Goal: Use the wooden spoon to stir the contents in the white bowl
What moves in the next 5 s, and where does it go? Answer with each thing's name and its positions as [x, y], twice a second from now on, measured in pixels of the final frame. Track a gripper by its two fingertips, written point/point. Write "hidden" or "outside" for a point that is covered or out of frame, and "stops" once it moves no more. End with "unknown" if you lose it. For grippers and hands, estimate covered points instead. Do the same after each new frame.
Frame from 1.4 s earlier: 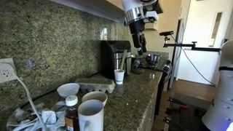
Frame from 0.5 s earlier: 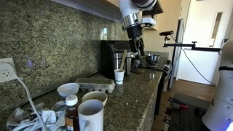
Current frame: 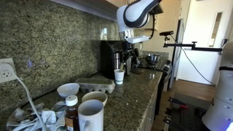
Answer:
gripper: [135, 64]/[126, 68] [135, 63]/[124, 65] [135, 59]/[124, 60] [136, 58]/[125, 59] [136, 59]/[125, 59] [136, 59]/[126, 59] [134, 59]/[124, 58] [131, 59]/[121, 59] stops

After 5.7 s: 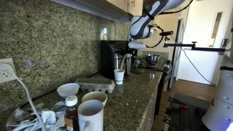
gripper: [131, 59]/[122, 59] [130, 58]/[123, 58] [130, 56]/[123, 57] [129, 57]/[123, 57] [128, 57]/[123, 57] [128, 56]/[122, 56] [126, 56]/[121, 56] [125, 57]/[122, 57] stops

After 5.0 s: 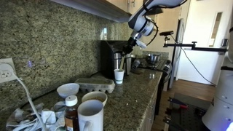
wooden spoon: [122, 65] [122, 65] [122, 62] [122, 60] [122, 62] [122, 63] stops
gripper: [124, 56]/[123, 56] [124, 55]/[123, 55] [124, 51]/[123, 51] [124, 46]/[124, 46] [125, 45]/[124, 44] [128, 49]/[124, 48] [129, 52]/[124, 51] [129, 52]/[123, 52] [127, 53]/[124, 52] [125, 53]/[124, 53] [125, 53]/[124, 53]

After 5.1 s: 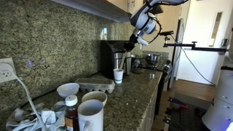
wooden spoon: [122, 64] [123, 62] [124, 60] [124, 58] [125, 56] [125, 55] [126, 52] [128, 48] [125, 46] [120, 48] [120, 52]
gripper: [125, 53]/[124, 53] [126, 51]/[125, 51] [126, 46]/[125, 46] [127, 44]/[126, 43] [128, 43]/[127, 43] [127, 43]/[126, 42] [129, 37]/[128, 36] [132, 35]/[131, 35] [129, 35]/[128, 34] [124, 36]/[123, 35] [120, 40]/[119, 39]

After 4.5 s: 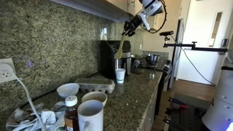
wooden spoon: [120, 48] [120, 53] [119, 56] [116, 58] [110, 64] [106, 71] [102, 77] [97, 79] [94, 79] [93, 80] [91, 80]
gripper: [123, 36]/[122, 35] [120, 41]/[119, 40] [120, 41]/[119, 40] [116, 42]/[115, 41] [107, 45]/[106, 44] [100, 51]/[99, 50] [95, 54]/[94, 52] [92, 55]/[91, 53] [91, 55]/[90, 54] [89, 54]/[88, 54] [89, 56]/[88, 55]

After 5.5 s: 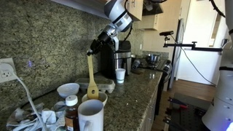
wooden spoon: [92, 81] [90, 84] [89, 86] [90, 85] [92, 84] stops
white bowl with food: [95, 100] [95, 100] [94, 100] [95, 100] [95, 99] [96, 98] [97, 98] [98, 98] [99, 98] [100, 97] [101, 97]
gripper: [89, 56]/[88, 56] [86, 60]/[85, 59] [83, 61]/[83, 61] [84, 61]/[84, 61] [88, 61]/[87, 61] [83, 59]/[82, 59] [78, 61]/[77, 61] [82, 62]/[81, 62] [80, 62]/[80, 62] [76, 62]/[75, 62] [79, 64]/[79, 64]

